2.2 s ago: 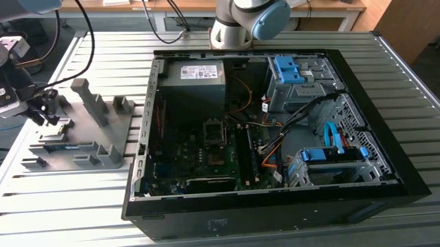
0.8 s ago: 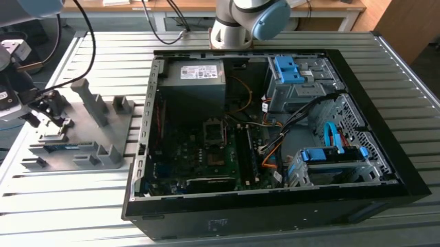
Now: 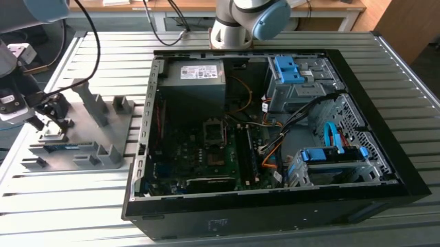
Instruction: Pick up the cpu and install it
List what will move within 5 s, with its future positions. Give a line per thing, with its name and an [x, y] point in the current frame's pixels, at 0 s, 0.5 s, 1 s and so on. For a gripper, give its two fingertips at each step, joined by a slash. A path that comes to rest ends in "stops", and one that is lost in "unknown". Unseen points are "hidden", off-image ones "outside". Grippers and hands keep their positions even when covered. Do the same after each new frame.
square silver CPU chip: [53, 130] [53, 130] [53, 130] [53, 130] [53, 130] [53, 130] [53, 130] [53, 129] [51, 127] [46, 122] [42, 118]
gripper: [67, 130]/[47, 131] [68, 131]/[48, 132] [68, 132]/[48, 134] [69, 133]/[49, 135] [70, 133]/[49, 135] [68, 133]/[51, 135] [68, 134]/[52, 135] [68, 134]/[52, 135] [65, 131]/[49, 132] [60, 125]/[43, 127] [56, 122]/[39, 123]

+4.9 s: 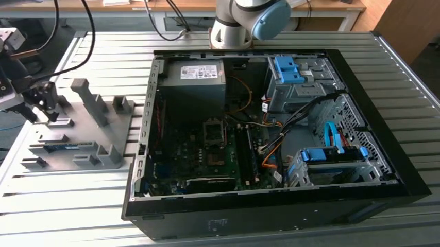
square silver CPU chip: [42, 118] [40, 116] [38, 114] [36, 112] [34, 110] [32, 108] [30, 107] [29, 105] [27, 103] [25, 101] [24, 100]
gripper: [57, 122]/[40, 124] [54, 120]/[37, 121] [53, 118]/[36, 120] [52, 117]/[34, 118] [50, 115]/[32, 116] [48, 113]/[30, 114] [46, 111]/[28, 113] [45, 109]/[26, 111] [43, 108]/[25, 109] [42, 106]/[23, 108] [40, 105]/[22, 106]

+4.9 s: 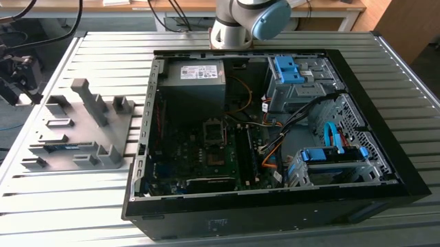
square silver CPU chip: [24, 100] [22, 98] [20, 96] [18, 94] [16, 92] [13, 89] [11, 87] [9, 85] [6, 81] [3, 76] [1, 73]
gripper: [41, 105]/[22, 107] [39, 103]/[20, 105] [37, 101]/[18, 103] [35, 99]/[16, 101] [34, 98]/[14, 99] [32, 96]/[13, 98] [30, 94]/[11, 96] [27, 91]/[7, 93] [23, 87]/[3, 88] [19, 82]/outside [14, 77]/outside

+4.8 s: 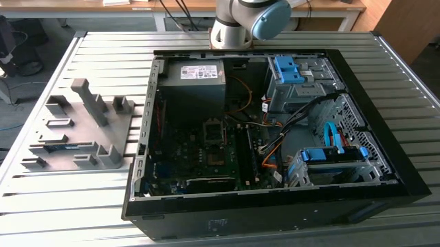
gripper: [16, 79]/outside [11, 73]/outside [7, 69]/outside [3, 65]/outside outside outside outside outside outside outside outside

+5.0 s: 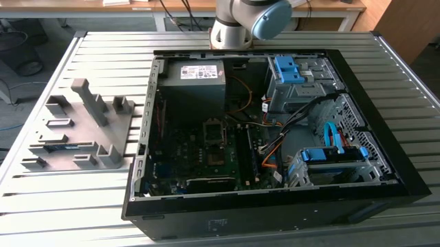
square silver CPU chip: hidden hidden hidden [19, 36] [28, 36] [38, 36] [49, 36] [60, 36] [71, 36] [81, 36] [90, 36]
gripper: outside [11, 46]/outside [24, 45]/outside [35, 45]/[11, 46] [46, 44]/[22, 46] [56, 44]/[32, 46] [67, 44]/[43, 45] [77, 44]/[53, 45] [87, 43]/[63, 45] [96, 43]/[72, 44] [105, 43]/[81, 44]

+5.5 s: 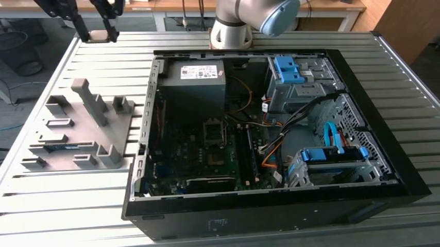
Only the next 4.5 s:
square silver CPU chip: [98, 36] [109, 36] [120, 36] [129, 36] [140, 36] [150, 36] [160, 36] [169, 36] [178, 36] [187, 36]
gripper: [114, 42]/[91, 44] [124, 42]/[101, 43] [134, 42]/[111, 43] [143, 42]/[120, 43] [153, 41]/[130, 43] [162, 41]/[140, 42] [172, 41]/[150, 42] [182, 41]/[159, 42] [191, 41]/[169, 42] [200, 40]/[178, 41]

